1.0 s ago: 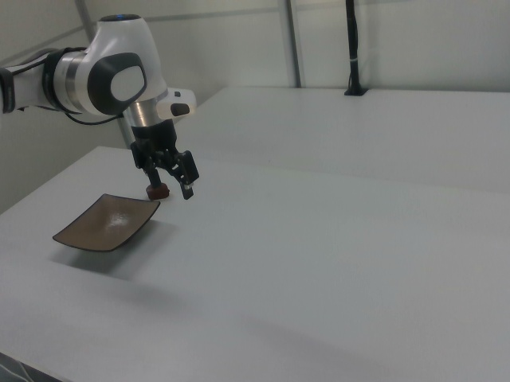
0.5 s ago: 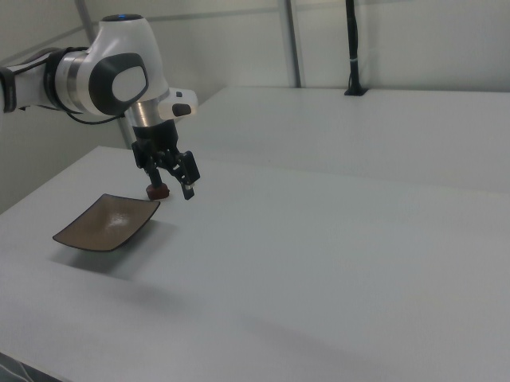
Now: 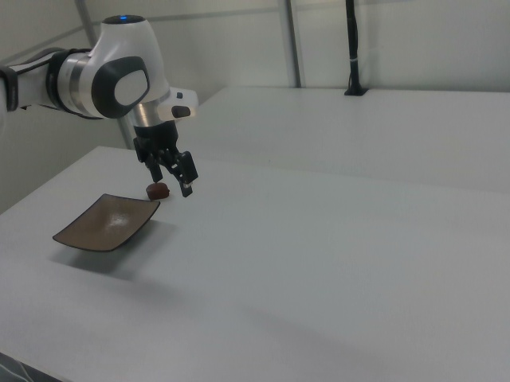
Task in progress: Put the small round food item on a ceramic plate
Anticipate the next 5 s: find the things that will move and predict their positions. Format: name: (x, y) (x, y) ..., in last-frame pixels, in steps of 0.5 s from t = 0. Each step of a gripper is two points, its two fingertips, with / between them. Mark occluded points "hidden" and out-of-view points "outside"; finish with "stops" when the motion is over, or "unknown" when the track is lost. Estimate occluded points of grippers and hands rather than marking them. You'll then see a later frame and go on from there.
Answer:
small round brown food item: (158, 191) (158, 191) (158, 191) (158, 191) (158, 191) (158, 191) (158, 191) (158, 190) (155, 185) (138, 181) (124, 181)
gripper: (188, 195)/(161, 181) (175, 181)/(158, 162) (166, 169)/(156, 145) (152, 176)/(148, 150) (156, 184)/(153, 157) (161, 196)/(156, 170) (160, 199)/(154, 179) (159, 194)/(158, 190) (161, 182)/(160, 179) (146, 173)/(145, 170) (126, 189)/(123, 185)

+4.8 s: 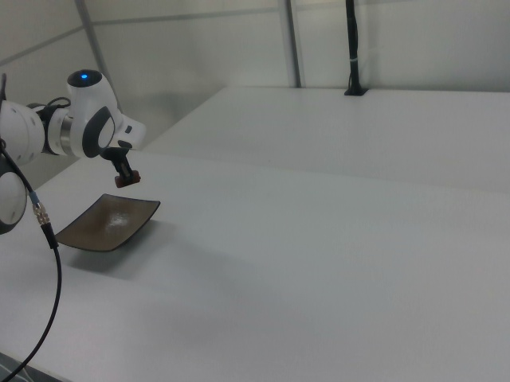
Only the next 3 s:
small round brown food item: (127, 179) (118, 184) (114, 208) (109, 223) (106, 226) (105, 228) (104, 230)
gripper: (129, 182)/(128, 180) (128, 197)/(118, 182) (129, 198)/(115, 177) (124, 203)/(104, 187) (132, 195)/(103, 187) (163, 190)/(134, 181) (191, 196)/(162, 186)

